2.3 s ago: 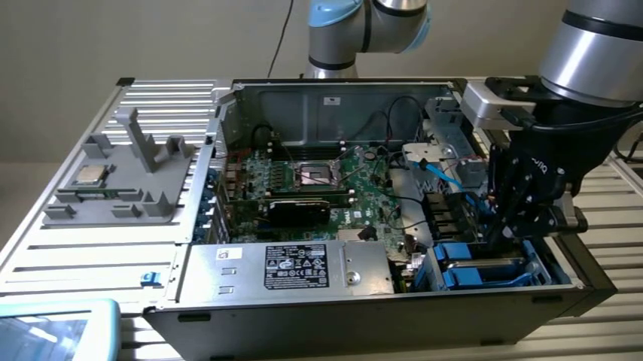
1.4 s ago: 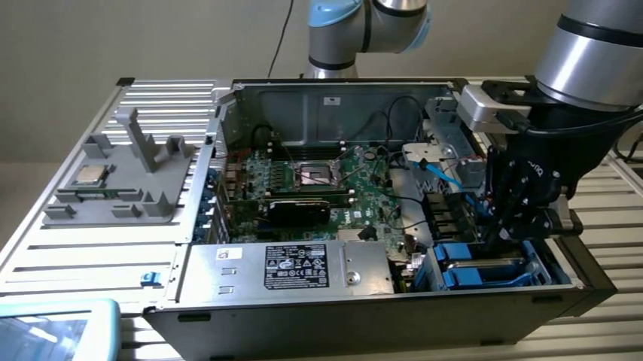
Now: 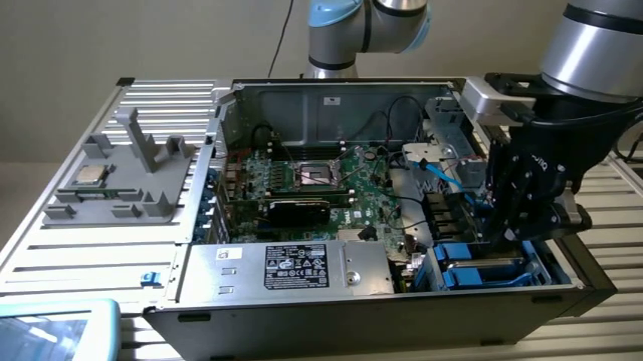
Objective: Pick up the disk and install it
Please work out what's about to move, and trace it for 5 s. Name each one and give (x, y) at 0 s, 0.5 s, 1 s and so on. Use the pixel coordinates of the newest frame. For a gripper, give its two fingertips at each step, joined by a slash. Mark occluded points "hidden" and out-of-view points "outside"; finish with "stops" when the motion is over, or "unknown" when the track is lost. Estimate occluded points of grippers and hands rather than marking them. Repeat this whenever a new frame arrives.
gripper: (494, 230)/(502, 244) (505, 219)/(514, 233) (516, 206)/(526, 220) (516, 193)/(526, 207) (504, 190)/(514, 203) (504, 190)/(514, 203) (504, 190)/(513, 203) (503, 190)/(513, 203) (502, 190)/(512, 203) (497, 193)/(506, 207) (495, 197)/(504, 210)

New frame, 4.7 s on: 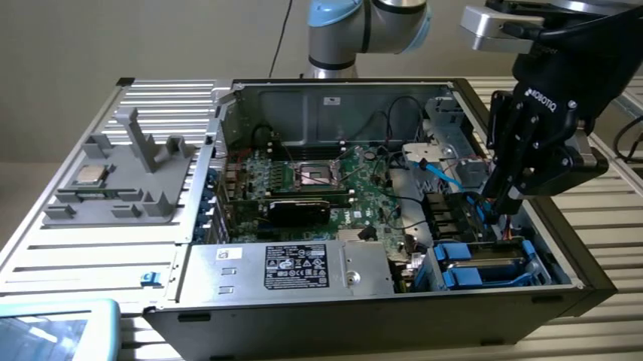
gripper: (496, 195)/(505, 209) (495, 197)/(504, 210) (494, 197)/(503, 210) (492, 200)/(501, 213) (489, 205)/(497, 218) (487, 207)/(495, 220) (484, 207)/(492, 220) (483, 208)/(491, 221) (483, 209)/(490, 221) (485, 213)/(487, 216) (484, 212)/(486, 216)

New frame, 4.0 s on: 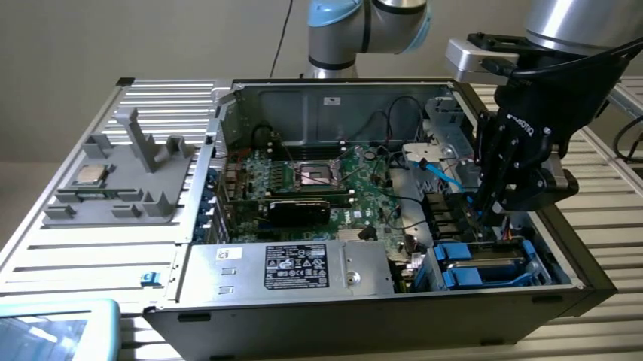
gripper: (483, 209)/(490, 221) (485, 213)/(487, 216) (484, 212)/(486, 216) (484, 212)/(486, 216) (484, 212)/(486, 216) (484, 213)/(487, 217) (485, 215)/(487, 219) (488, 225)/(490, 229) (487, 230)/(489, 235) stops

